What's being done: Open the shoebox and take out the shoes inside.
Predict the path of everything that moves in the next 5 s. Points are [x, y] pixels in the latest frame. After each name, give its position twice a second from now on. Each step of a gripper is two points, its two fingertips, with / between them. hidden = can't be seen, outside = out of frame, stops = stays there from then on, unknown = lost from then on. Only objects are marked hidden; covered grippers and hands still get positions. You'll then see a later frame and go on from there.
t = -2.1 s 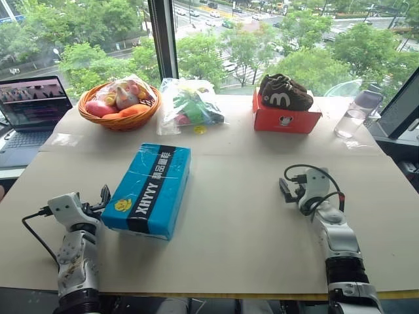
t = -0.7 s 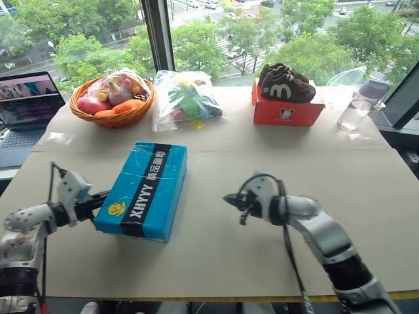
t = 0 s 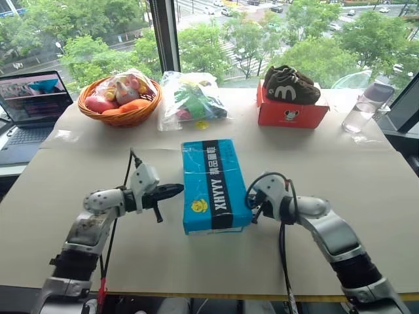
blue shoebox: [215, 187] [216, 186] [214, 185] [199, 181] [187, 177] [155, 180] [160, 186] stops
left gripper: [183, 186]/[184, 188] [166, 197]/[167, 199] [142, 211]/[143, 213] [133, 215]/[134, 217] [131, 208]/[131, 210] [112, 188]/[113, 190] [97, 185]/[99, 187] [107, 188]/[108, 190] [113, 190]/[114, 192] [116, 188]/[117, 191] [128, 189]/[128, 191]
right gripper: [240, 200]/[242, 197] [240, 198]/[241, 195] [238, 196]/[239, 194] [230, 183]/[230, 180] [202, 163]/[202, 160] [123, 133]/[125, 129] [174, 144]/[176, 141] [180, 181]/[185, 169] [178, 194]/[185, 171] [180, 193]/[186, 176] [189, 192]/[192, 184]

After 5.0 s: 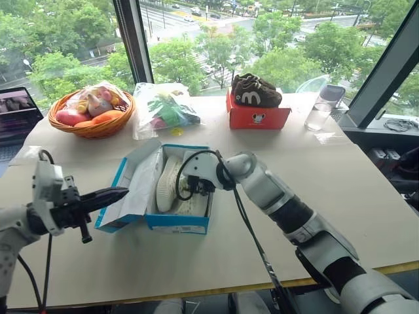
blue shoebox: [161, 188] [160, 188] [160, 187] [159, 187] [162, 186] [165, 185] [170, 183] [179, 184] [188, 184] [199, 184] [203, 184]
cream child's shoe: [195, 188] [193, 190] [192, 190] [172, 172] [167, 150] [169, 138] [180, 124] [200, 116] [243, 133] [295, 160] [317, 174]
cream child's shoe: [171, 181] [171, 181] [170, 181] [162, 181] [167, 176] [168, 172] [174, 169] [189, 170] [200, 176] [209, 179] [212, 181]
left gripper: [128, 189]/[128, 191] [141, 189]/[142, 191] [143, 190]/[144, 192] [146, 191]/[146, 193] [147, 191]/[148, 193] [145, 190]/[146, 192] [144, 186]/[144, 189] [140, 181]/[141, 184] [149, 188]/[149, 190] [159, 193]/[160, 196] [164, 195]/[165, 198]
right gripper: [189, 192]/[192, 184] [189, 193]/[192, 188] [183, 187]/[185, 183] [171, 155]/[172, 152] [169, 133]/[170, 131] [175, 124]/[175, 122] [189, 114]/[190, 111] [206, 103]/[207, 101] [248, 123]/[249, 120] [298, 154]/[300, 151] [321, 170]/[331, 163]

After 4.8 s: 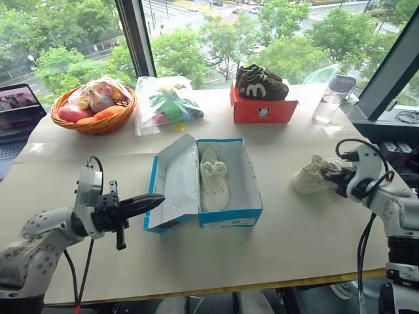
blue shoebox: [203, 184] [203, 184] [203, 184] [203, 184] [201, 184] [196, 184] stops
cream child's shoe: [212, 181] [212, 181] [212, 181] [212, 181] [210, 181] [208, 181] [204, 178] [199, 159] [268, 108] [354, 177] [352, 200]
left gripper: [164, 196]/[165, 198] [164, 194]/[164, 197] [166, 195]/[167, 198] [169, 196]/[170, 199] [169, 196]/[170, 198] [168, 195]/[169, 198] [168, 194]/[169, 197] [168, 196]/[169, 198] [169, 197]/[170, 200] stops
right gripper: [321, 176]/[323, 171] [321, 160]/[342, 151] [263, 168]/[278, 151] [201, 182]/[207, 159] [204, 174]/[207, 165] [202, 172]/[205, 168] [201, 168]/[204, 164] [200, 147]/[206, 139] [278, 90]/[282, 86] [361, 162]/[365, 159] [355, 189]/[360, 186]

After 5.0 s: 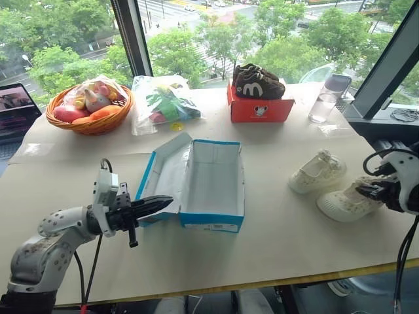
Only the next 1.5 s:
left gripper: [172, 198]/[173, 200] [171, 196]/[172, 199] [170, 188]/[172, 190] [113, 162]/[115, 164]
right gripper: [355, 189]/[360, 186] [363, 181]/[379, 167] [321, 145]/[345, 126] [294, 150]/[315, 142]

